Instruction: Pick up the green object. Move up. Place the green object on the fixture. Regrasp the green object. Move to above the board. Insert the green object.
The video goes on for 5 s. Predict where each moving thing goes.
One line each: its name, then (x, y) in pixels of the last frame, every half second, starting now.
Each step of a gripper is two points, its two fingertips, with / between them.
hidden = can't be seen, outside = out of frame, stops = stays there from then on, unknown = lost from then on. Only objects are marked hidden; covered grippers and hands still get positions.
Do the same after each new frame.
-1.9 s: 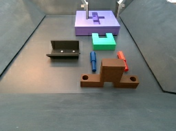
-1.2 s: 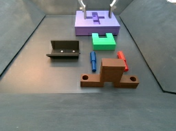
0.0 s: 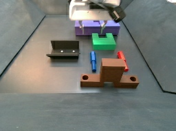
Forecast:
green U-shaped block: (104, 42) (104, 42) (103, 42) (103, 42) (103, 42) (102, 39) (102, 32) (96, 28) (86, 26) (77, 24) (73, 30)
gripper: (83, 33)/(100, 33) (85, 35)/(101, 35) (88, 39)/(98, 39) (89, 38)/(96, 38) (90, 39)/(97, 39) (89, 38)/(96, 38) (89, 29)/(96, 29) (82, 23)/(90, 23) (74, 20)/(82, 21) (65, 15)/(73, 16) (60, 21)/(69, 21)

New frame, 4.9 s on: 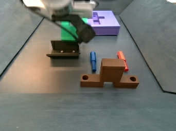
green U-shaped block: (74, 30) (70, 31) (66, 37) (63, 39) (61, 39) (62, 39) (63, 39) (64, 42) (65, 44) stops
gripper: (60, 20)/(69, 20) (57, 21)/(66, 22) (51, 25)/(61, 26) (50, 27)/(59, 29) (48, 27)/(58, 28) (49, 27)/(58, 29) (50, 28)/(59, 29) (50, 29)/(59, 31) (53, 31)/(62, 33) (42, 27)/(62, 30) (35, 20)/(57, 23)

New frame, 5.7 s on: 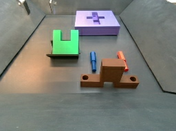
gripper: (28, 12)/(51, 12) (26, 8)/(51, 8) (32, 9)/(56, 9) (35, 14)/(58, 14) (40, 25)/(62, 23) (44, 31)/(64, 30) (47, 39)/(67, 37) (48, 41)/(67, 39) (54, 41)/(62, 40) stops

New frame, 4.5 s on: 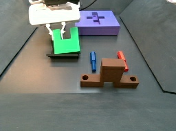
green U-shaped block: (66, 41) (65, 41) (63, 32) hidden hidden hidden hidden hidden hidden (96, 1) (96, 5)
gripper: (53, 40)/(62, 39) (53, 40)/(61, 39) (52, 39)/(60, 38) (42, 1)/outside outside outside outside outside outside outside outside/(91, 0)

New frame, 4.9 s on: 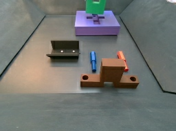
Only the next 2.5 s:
green U-shaped block: (96, 4) (95, 7) (95, 8) (96, 8) (97, 9) (97, 9)
gripper: outside (84, 3)/(91, 4) (85, 3)/(91, 4) (85, 3)/(91, 4) (86, 5)/(93, 5) (86, 7)/(93, 7)

